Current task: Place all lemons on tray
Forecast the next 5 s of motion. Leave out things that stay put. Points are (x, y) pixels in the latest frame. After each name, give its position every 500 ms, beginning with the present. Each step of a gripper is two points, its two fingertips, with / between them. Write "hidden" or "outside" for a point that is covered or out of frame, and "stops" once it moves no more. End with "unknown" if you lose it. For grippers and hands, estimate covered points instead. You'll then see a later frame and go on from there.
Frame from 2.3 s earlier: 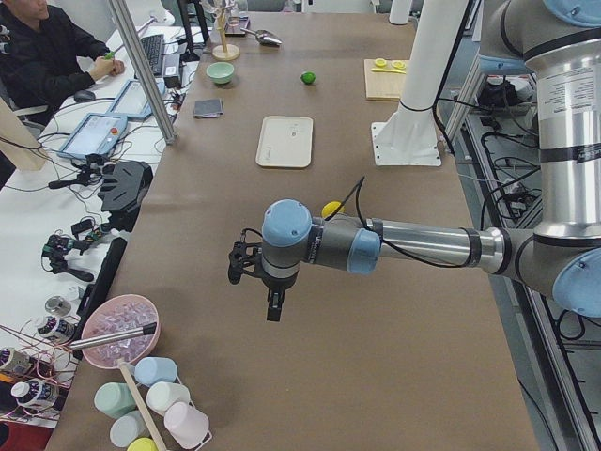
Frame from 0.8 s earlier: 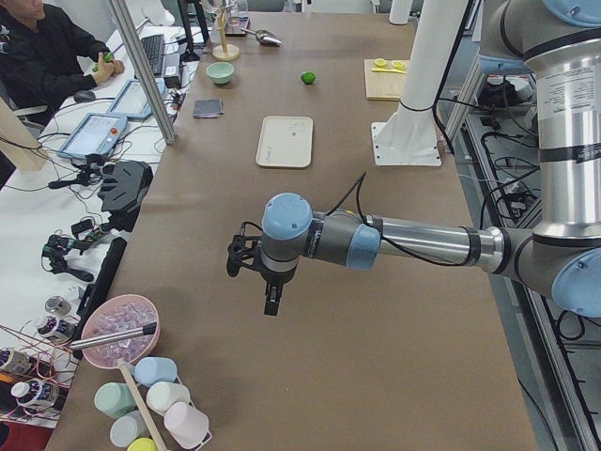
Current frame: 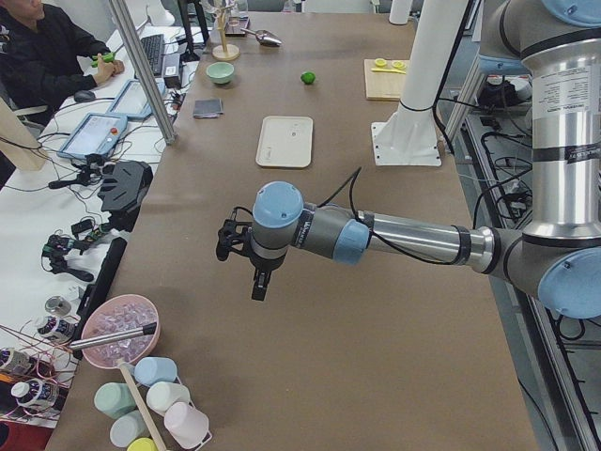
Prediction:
yellow lemon: hidden hidden hidden (344, 221) (344, 221) (344, 221) (341, 211) (338, 198) (331, 184) (315, 168) (300, 151)
robot's left gripper: (258, 293)/(265, 260) (266, 263)/(265, 233) (292, 232)/(283, 207) (327, 215)/(313, 195) (343, 218)/(329, 200) (351, 224)/(336, 208) (351, 229)/(336, 213) (345, 210)/(333, 198) (339, 190)/(328, 177) (321, 172)/(310, 159) (306, 158)/(296, 145)
robot's right gripper: (304, 2)/outside (304, 2)/outside (303, 3)/outside (295, 19)/(296, 13) (290, 33)/(292, 26) (289, 37)/(290, 30) (287, 38)/(289, 31) (287, 39)/(288, 32) (286, 47)/(287, 39) (293, 63)/(294, 55) (302, 77)/(302, 68)

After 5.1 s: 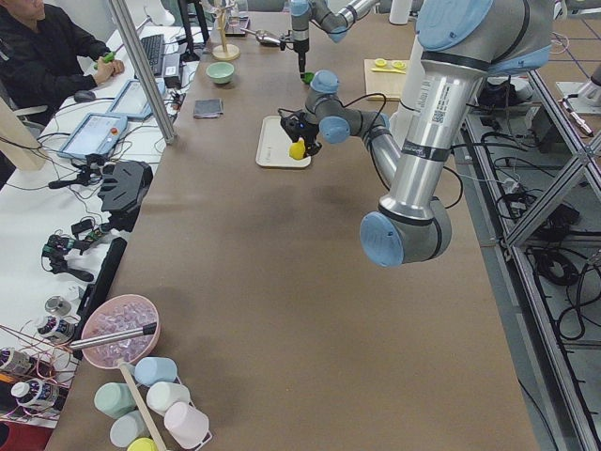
yellow lemon: (298, 149) (294, 148) (291, 146) (287, 145) (284, 147) stops
green lime: (308, 77) (306, 76) (303, 75) (299, 75) (290, 77) (287, 85) (283, 93) (281, 100) hidden hidden (285, 127)
robot's left gripper: (305, 157)/(295, 144) (299, 152)/(291, 139) (296, 151)/(288, 138) (295, 153)/(287, 141) (288, 154)/(281, 141) (290, 155)/(283, 143) (290, 154)/(284, 140) (279, 151)/(273, 133) (264, 158)/(260, 138) (251, 164)/(251, 143) (236, 189)/(240, 167)
robot's right gripper: (303, 79)/(303, 69) (307, 81)/(307, 72) (307, 82)/(307, 76) (298, 78)/(298, 73) (290, 81)/(291, 77) (284, 90)/(285, 86) (281, 96)/(281, 91) (280, 111)/(281, 106) (283, 127)/(284, 122) (280, 124)/(281, 116) (264, 86)/(265, 80)

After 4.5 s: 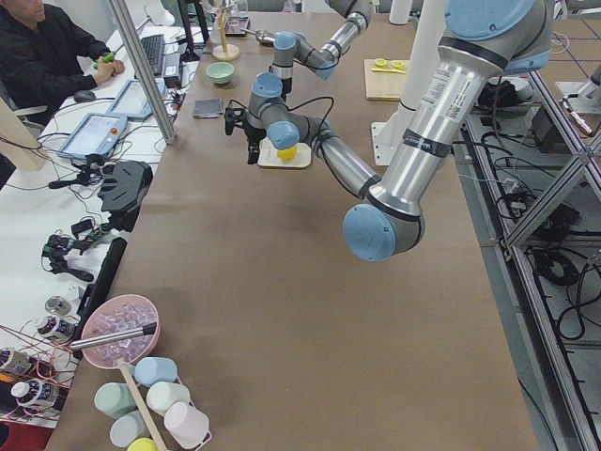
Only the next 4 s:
robot's left gripper: (251, 164)/(251, 143) (236, 190)/(240, 168) (238, 219)/(243, 195) (228, 265)/(239, 237) (253, 304)/(262, 270) (267, 318)/(273, 283) (262, 315)/(267, 280) stops
robot's right gripper: (279, 123)/(280, 115) (264, 85)/(265, 79) (264, 45)/(263, 39) (277, 24)/(275, 16) (296, 12)/(295, 5) (308, 11)/(308, 4) (309, 5)/outside stops

